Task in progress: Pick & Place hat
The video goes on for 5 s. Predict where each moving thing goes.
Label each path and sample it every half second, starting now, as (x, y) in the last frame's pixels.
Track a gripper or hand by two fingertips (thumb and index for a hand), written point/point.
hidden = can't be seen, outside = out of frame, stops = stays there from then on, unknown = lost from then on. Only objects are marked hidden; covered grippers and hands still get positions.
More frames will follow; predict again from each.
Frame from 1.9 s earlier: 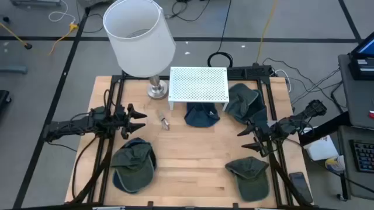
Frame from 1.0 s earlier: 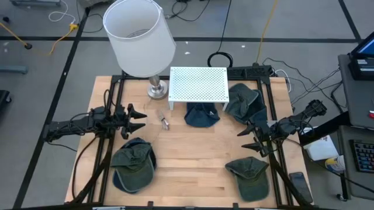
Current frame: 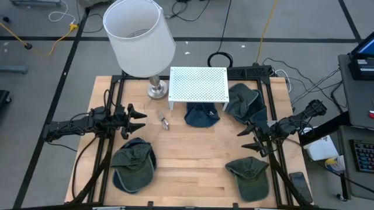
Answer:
robot's right gripper: (239, 147)/(236, 137) (241, 145)/(237, 135) (238, 137)/(236, 128) (237, 133)/(236, 123) (238, 128)/(238, 116) (239, 125)/(240, 113) (239, 148)/(241, 140) (247, 157)/(254, 151) (247, 155)/(257, 153) (242, 175)/(253, 172) (240, 191)/(250, 188)

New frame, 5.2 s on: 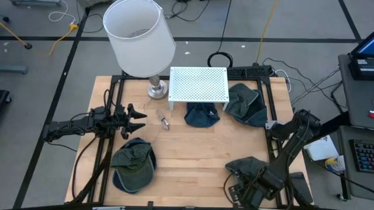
green baseball cap: (249, 178) (249, 178) (249, 178) (248, 177) (232, 163) (210, 144) (192, 146) (178, 150) (166, 139) (161, 130) (169, 126)
hand on the left: outside outside outside outside outside (43, 118)/(47, 124) (23, 118)/(27, 123) (17, 149)/(20, 152) outside outside outside
hand on the right: outside outside outside (25, 99)/(31, 105) (38, 84)/(44, 89) (57, 62)/(62, 64) (53, 40)/(58, 42) (42, 62)/(50, 62) outside outside outside
robot's right gripper: (239, 193)/(250, 190) (238, 196)/(248, 193) (237, 195)/(247, 191) (244, 195)/(244, 195) (237, 185)/(238, 184) (224, 159)/(224, 159) (214, 152)/(214, 152) (203, 156)/(203, 155) (193, 149)/(193, 149) (184, 137)/(183, 137) (191, 141)/(191, 141)

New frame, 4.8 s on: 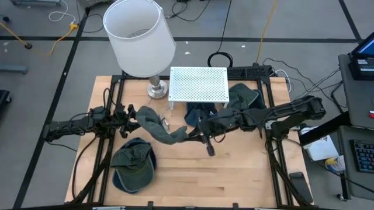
green baseball cap: (160, 127) (184, 125) (200, 121) (208, 129) (216, 137) (217, 138) (208, 116) (202, 104) (197, 95) (197, 89) (198, 90)
robot's left gripper: (147, 117)/(145, 124) (144, 113)/(141, 122) (159, 116)/(156, 127) (178, 129)/(177, 142) (194, 139)/(194, 154) (194, 149)/(194, 149) (191, 140)/(191, 141) (182, 121)/(182, 122) (175, 109)/(175, 110) (173, 100)/(173, 100) (174, 101)/(174, 101)
robot's right gripper: (184, 139)/(184, 139) (203, 137)/(203, 136) (214, 135)/(214, 134) (227, 140)/(226, 140) (231, 145)/(230, 144) (231, 145)/(230, 144) (227, 134)/(221, 126) (227, 116)/(223, 111) (230, 101)/(225, 102) (223, 93)/(217, 96) (217, 95)/(210, 98)

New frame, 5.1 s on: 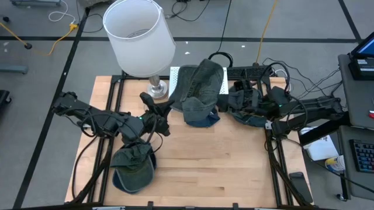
green baseball cap: (198, 90) (199, 91) (208, 94) (229, 93) (212, 79) (211, 77) (214, 79) (214, 80) (211, 80) (208, 81) (206, 82)
robot's left gripper: (174, 101)/(174, 101) (174, 102)/(174, 102) (172, 107)/(173, 111) (170, 124)/(171, 129) (171, 129)/(171, 135) (171, 130)/(171, 135) (172, 128)/(172, 133) (172, 126)/(172, 132) (172, 130)/(172, 135) stops
robot's right gripper: (217, 95)/(210, 97) (216, 94)/(214, 95) (220, 98)/(220, 98) (223, 87)/(223, 87) (210, 71)/(210, 71) (215, 68)/(215, 68) (224, 67)/(224, 67) (211, 70)/(211, 70) (202, 75)/(202, 75) (195, 76)/(196, 76) (196, 79)/(202, 77)

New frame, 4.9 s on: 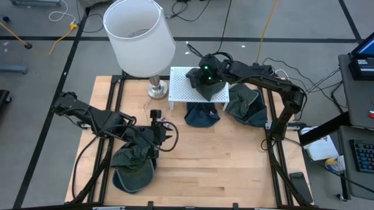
robot's right gripper: (195, 80)/(201, 79) (210, 75)/(217, 73) (222, 66)/(227, 65) (223, 71)/(226, 71) (218, 74)/(221, 74) (217, 75)/(218, 75) (223, 75)/(224, 75) (227, 79)/(227, 79) (227, 81)/(231, 82) (228, 78)/(233, 80) (243, 80)/(249, 79)

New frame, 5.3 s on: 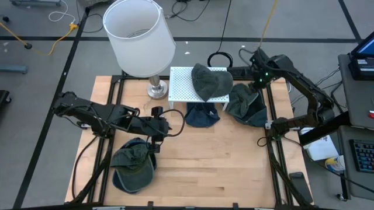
green baseball cap: (241, 101) (241, 101) (241, 101) (241, 101) (243, 101) (247, 98) (252, 91) (255, 80) (251, 67) (240, 61) (242, 69)
robot's left gripper: (171, 129)/(171, 134) (171, 130)/(171, 135) (171, 130)/(171, 135) (171, 131)/(171, 136) (171, 131)/(171, 136) (171, 131)/(171, 136) (171, 132)/(170, 137) (171, 134)/(170, 139) (175, 133)/(175, 139) (189, 132)/(189, 137) (190, 122)/(188, 127)
robot's right gripper: (251, 92)/(257, 89) (256, 102)/(257, 96) (259, 104)/(257, 99) (252, 106)/(250, 101) (256, 103)/(256, 102) (272, 102)/(271, 101) (266, 103)/(266, 102) (265, 100)/(265, 100) (250, 80)/(250, 80) (238, 75)/(238, 75) (266, 110)/(266, 110)

